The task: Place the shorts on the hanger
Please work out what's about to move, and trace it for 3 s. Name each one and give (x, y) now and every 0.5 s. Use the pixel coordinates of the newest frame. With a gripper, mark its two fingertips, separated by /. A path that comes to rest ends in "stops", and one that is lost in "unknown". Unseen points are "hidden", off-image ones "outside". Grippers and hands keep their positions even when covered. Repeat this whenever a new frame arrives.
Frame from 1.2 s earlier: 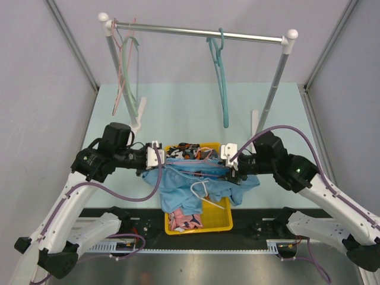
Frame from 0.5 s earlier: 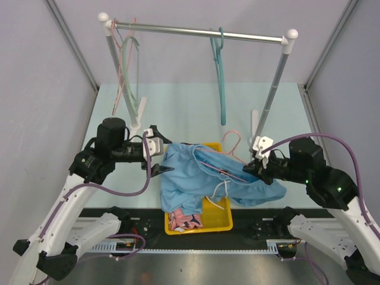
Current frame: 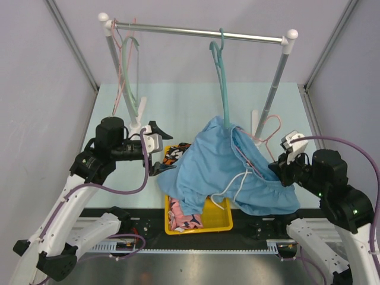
light blue shorts: (227, 170) (237, 149) (252, 125) (253, 120) stops
pink wire hanger: (256, 149) (262, 106) (267, 67) (265, 67) (262, 75) stops
robot's left gripper: (173, 139)/(176, 165) (172, 141)/(175, 167) (171, 143)/(174, 169) (168, 143)/(174, 168) (167, 148)/(174, 170) (148, 145)/(161, 163) (123, 147)/(143, 162)
robot's right gripper: (270, 164)/(270, 164) (274, 123)/(274, 123) (279, 83)/(279, 83) (270, 92)/(270, 92) (262, 102)/(284, 95) (263, 135)/(287, 119) (259, 171)/(278, 152)

